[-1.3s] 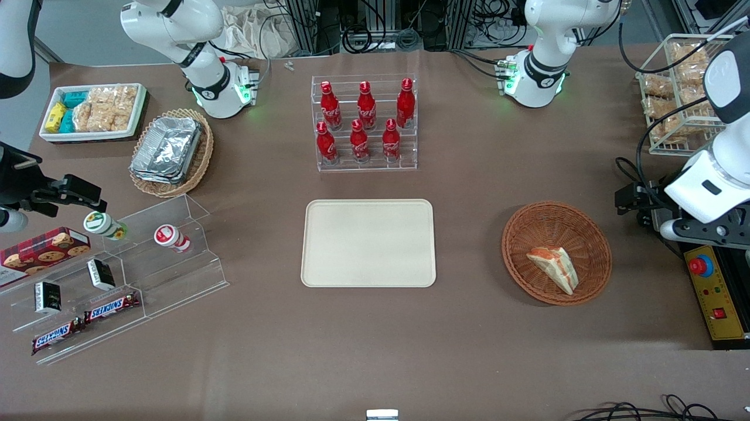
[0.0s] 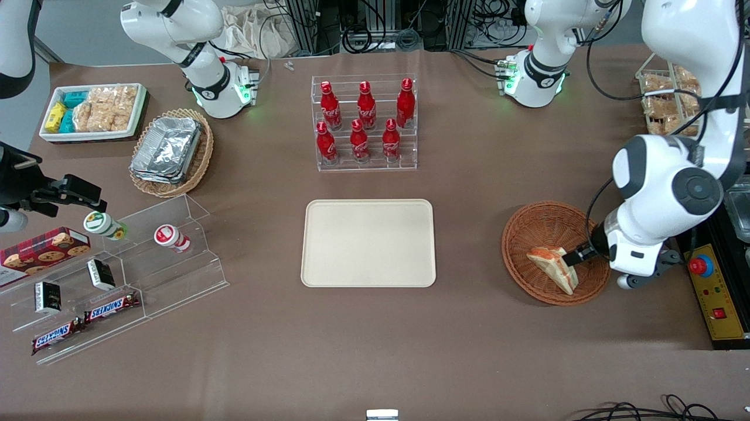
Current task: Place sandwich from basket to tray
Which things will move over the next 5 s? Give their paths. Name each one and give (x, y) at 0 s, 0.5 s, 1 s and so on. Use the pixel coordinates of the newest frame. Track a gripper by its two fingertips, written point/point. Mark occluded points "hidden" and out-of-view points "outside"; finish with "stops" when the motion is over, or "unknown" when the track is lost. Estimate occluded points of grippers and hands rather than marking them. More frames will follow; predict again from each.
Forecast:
wrapped triangular sandwich: (555, 268) (555, 268) (555, 268) (555, 268) (572, 268) (586, 261) (553, 248) (477, 247) (449, 249) (420, 250) (414, 250)
gripper: (570, 264)/(599, 247) (549, 274)/(572, 253) (549, 272)/(572, 251) (549, 269)/(563, 255) (559, 274)/(565, 266) (605, 257)/(610, 251) (550, 240)/(556, 235) (448, 242)/(455, 240) (413, 237)/(419, 237) (410, 240)/(418, 240) (400, 248)/(431, 246)

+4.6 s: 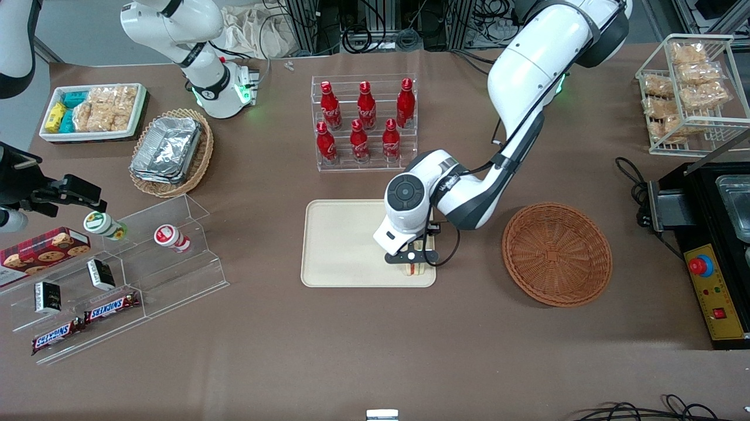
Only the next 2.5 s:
gripper: (407, 241)/(421, 240) (407, 254)/(441, 250) (472, 256)/(511, 246) (564, 231)/(603, 224) (576, 223)/(617, 217) (587, 207)/(629, 204)

